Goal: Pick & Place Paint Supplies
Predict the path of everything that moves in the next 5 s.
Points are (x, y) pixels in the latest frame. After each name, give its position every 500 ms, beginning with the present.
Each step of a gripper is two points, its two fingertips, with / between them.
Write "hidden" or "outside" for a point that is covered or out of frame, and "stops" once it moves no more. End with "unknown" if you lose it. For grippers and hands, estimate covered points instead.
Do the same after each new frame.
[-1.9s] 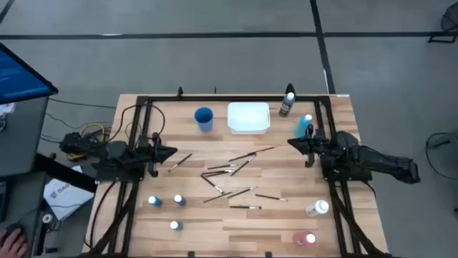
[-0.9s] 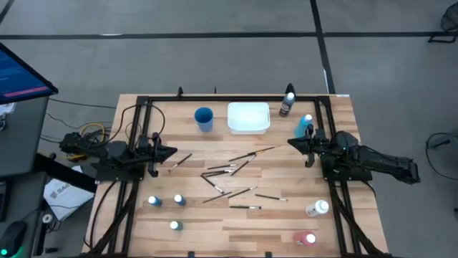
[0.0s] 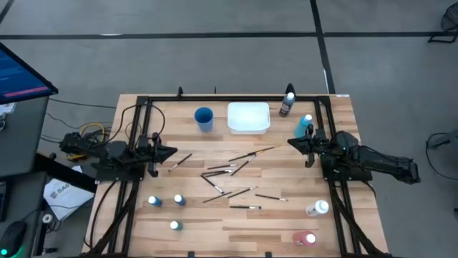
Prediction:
robot's left gripper: (177, 150)/(177, 150) (176, 149)/(176, 149) (175, 148)/(175, 148) (174, 145)/(174, 145) (174, 141)/(173, 143) stops
robot's right gripper: (287, 141)/(287, 141) (287, 141)/(287, 141) (288, 141)/(288, 140) (294, 133)/(294, 133) (305, 121)/(304, 119) (294, 105)/(302, 100) (290, 101)/(300, 97) (285, 103)/(296, 99) (285, 98)/(296, 94) stops

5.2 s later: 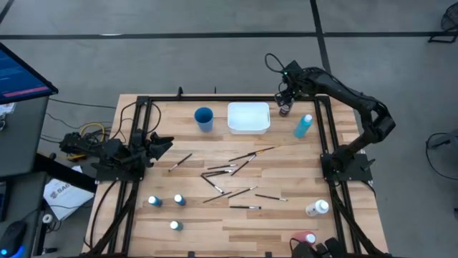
black paint bottle: (287, 105) (288, 105) (285, 103) (279, 98) (268, 95) (260, 102) (259, 107) stops
robot's right gripper: (284, 98)/(292, 95) (285, 99)/(291, 96) (285, 99)/(290, 97) (279, 94)/(284, 92) (269, 90)/(274, 87) (259, 99)/(264, 96) (255, 104)/(259, 101) (256, 103)/(260, 100) (254, 107)/(263, 99) (267, 100)/(277, 92) (303, 112)/(317, 105)

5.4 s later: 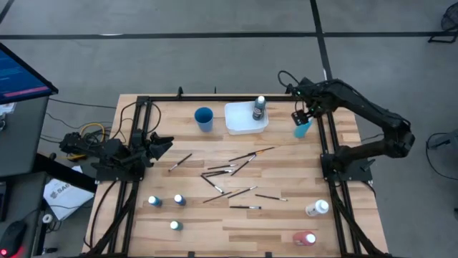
turquoise paint bottle: (303, 126) (303, 126) (303, 126) (303, 126) (291, 122) (276, 118) (262, 113) (261, 116) stops
robot's right gripper: (302, 119)/(315, 113) (301, 121)/(313, 116) (301, 121)/(310, 116) (304, 120)/(308, 118) (295, 112)/(299, 109) (275, 104)/(280, 101) (265, 110)/(269, 107) (261, 113)/(266, 110) (260, 113)/(265, 108) (275, 118)/(284, 110) (286, 156)/(296, 147)

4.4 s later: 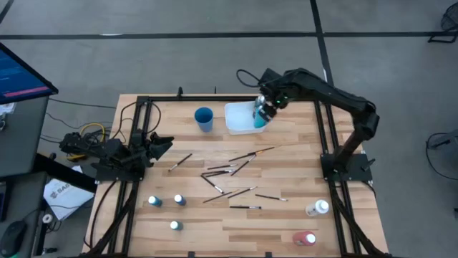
white paint bottle: (317, 209) (317, 209) (317, 209) (317, 209) (317, 209) (317, 209) (317, 209) (317, 209) (314, 202) (294, 181) (278, 157)
robot's right gripper: (268, 112)/(276, 104) (283, 147)/(293, 138) (306, 195)/(316, 186) (327, 211)/(338, 202) (325, 214)/(336, 205) (321, 213)/(331, 204) (320, 209)/(327, 201) (321, 207)/(325, 203) (313, 200)/(316, 195) (296, 179)/(300, 174) (282, 152)/(285, 148)

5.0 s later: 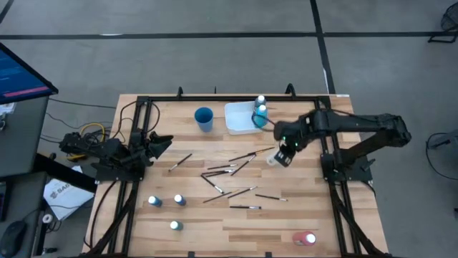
white paint bottle: (278, 157) (258, 132) (247, 115) (244, 107) stops
robot's right gripper: (282, 152)/(285, 148) (264, 129)/(267, 126) (243, 108)/(246, 104) (245, 105)/(248, 101) (248, 105)/(251, 101) (248, 105)/(251, 101) (244, 103)/(249, 97) (250, 118)/(258, 109) (284, 186)/(292, 176) (314, 243)/(319, 229) (319, 245)/(323, 230)

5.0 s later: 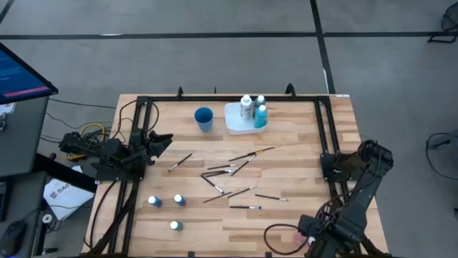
red paint bottle: (304, 239) (304, 239) (304, 239) (304, 238) (305, 238) (302, 230) (286, 198) (260, 151) (248, 124) (248, 118) (248, 118)
robot's right gripper: (319, 245)/(323, 230) (314, 245)/(317, 230) (310, 245)/(312, 230) (310, 245)/(312, 231) (310, 243)/(311, 233) (307, 233)/(307, 226) (292, 191)/(292, 185) (261, 150)/(262, 144) (253, 119)/(255, 113) stops

